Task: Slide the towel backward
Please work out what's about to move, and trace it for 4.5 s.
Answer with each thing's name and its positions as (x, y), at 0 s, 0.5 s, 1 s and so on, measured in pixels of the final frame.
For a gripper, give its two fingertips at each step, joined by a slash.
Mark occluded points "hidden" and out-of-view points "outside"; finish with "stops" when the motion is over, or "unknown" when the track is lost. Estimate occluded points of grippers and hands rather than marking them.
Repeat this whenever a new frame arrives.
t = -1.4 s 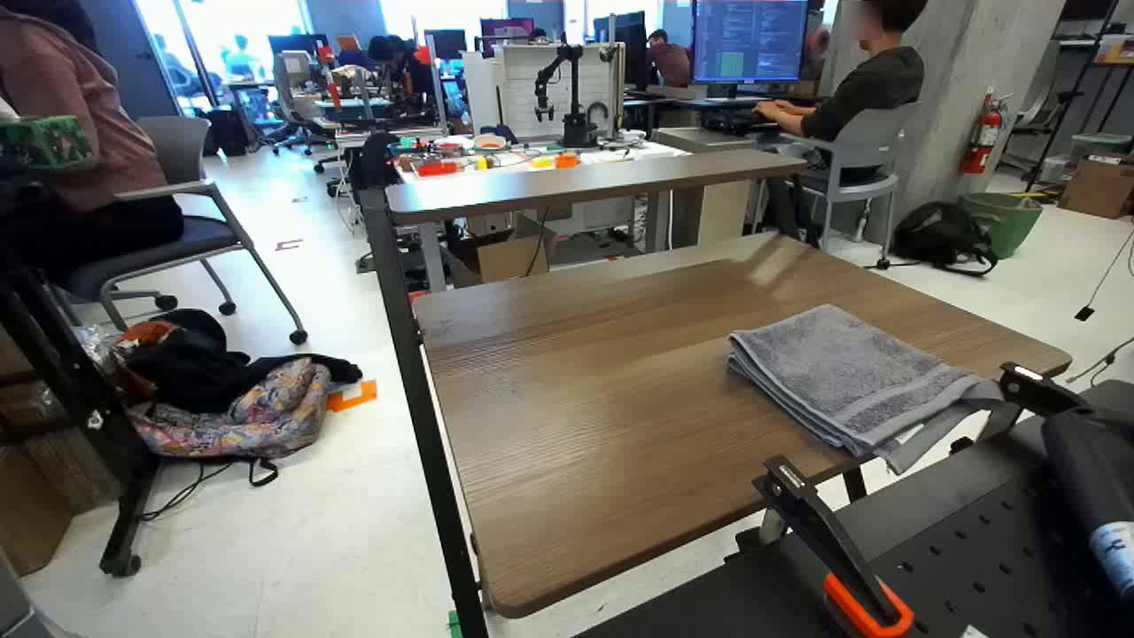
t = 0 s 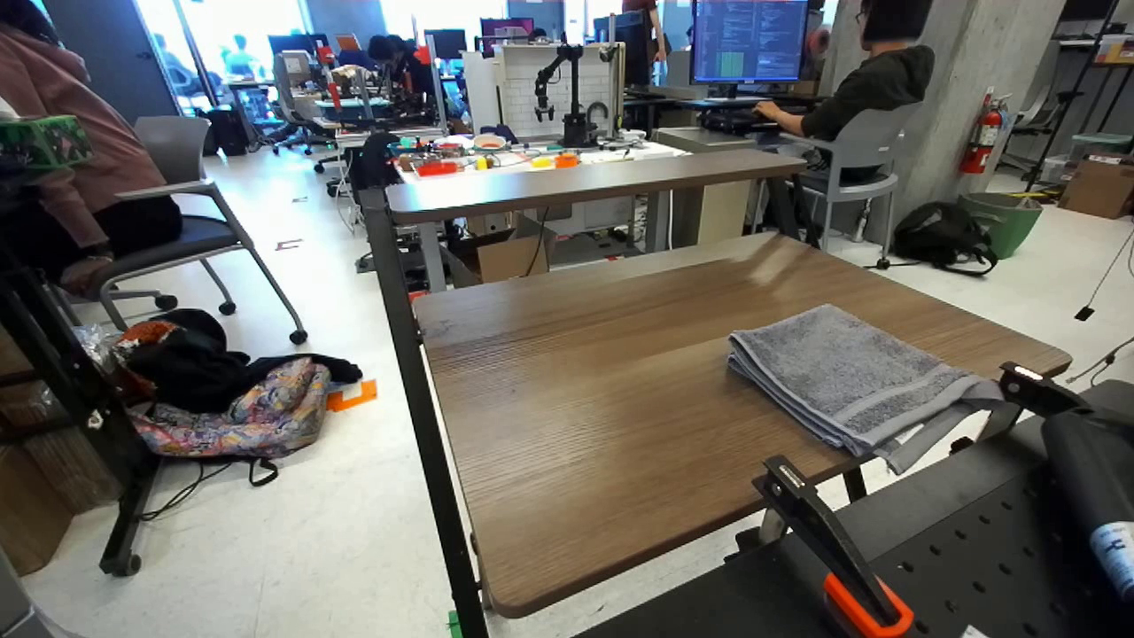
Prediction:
folded gray towel: (854, 381) (854, 381) (854, 381) (854, 381) (854, 381) (850, 373) (832, 333) (819, 298) (812, 276) (808, 268)
gripper: (892, 36)/outside (886, 203)/(790, 215) (895, 292)/(809, 314) (907, 322)/(825, 341) (923, 345)/(842, 362) (906, 363)/(828, 377) (880, 334)/(805, 338) (867, 303)/(798, 302) (853, 282)/(789, 280) (847, 276)/(784, 274)

